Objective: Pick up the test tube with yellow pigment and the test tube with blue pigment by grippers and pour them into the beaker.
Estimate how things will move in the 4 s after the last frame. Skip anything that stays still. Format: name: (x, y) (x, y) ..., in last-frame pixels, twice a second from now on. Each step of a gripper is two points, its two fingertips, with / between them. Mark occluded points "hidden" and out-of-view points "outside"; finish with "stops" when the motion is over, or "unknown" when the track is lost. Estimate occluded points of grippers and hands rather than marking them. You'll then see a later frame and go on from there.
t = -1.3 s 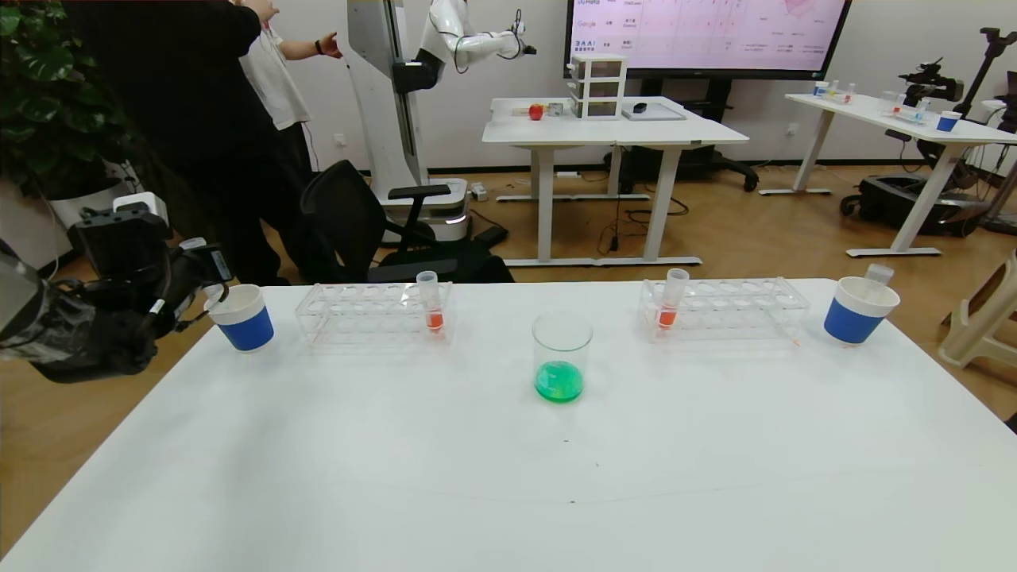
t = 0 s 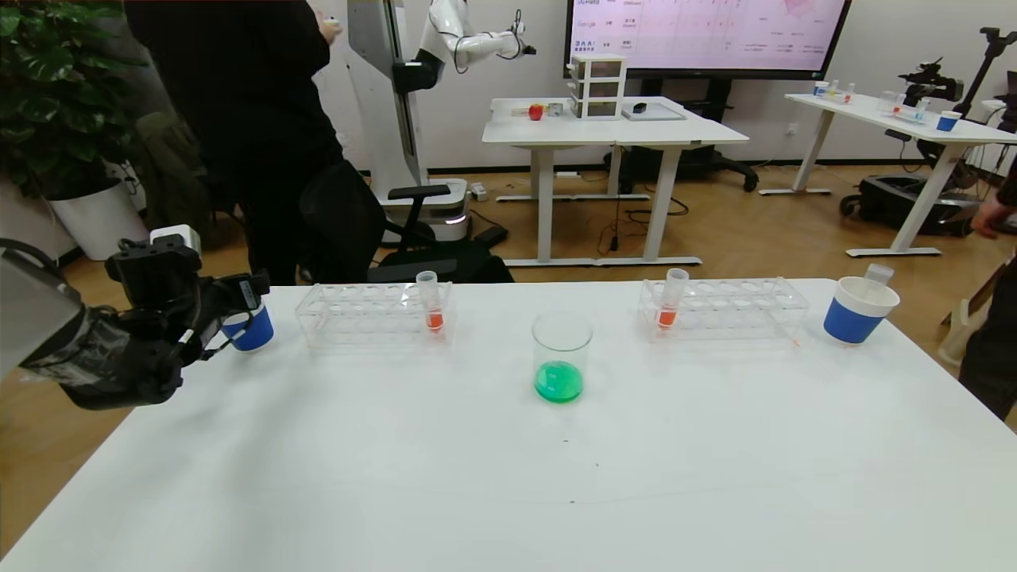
left gripper: (265, 276)/(203, 283) (300, 246)/(234, 253) (345, 200)/(272, 205) (231, 167)/(149, 174) outside outside outside outside outside

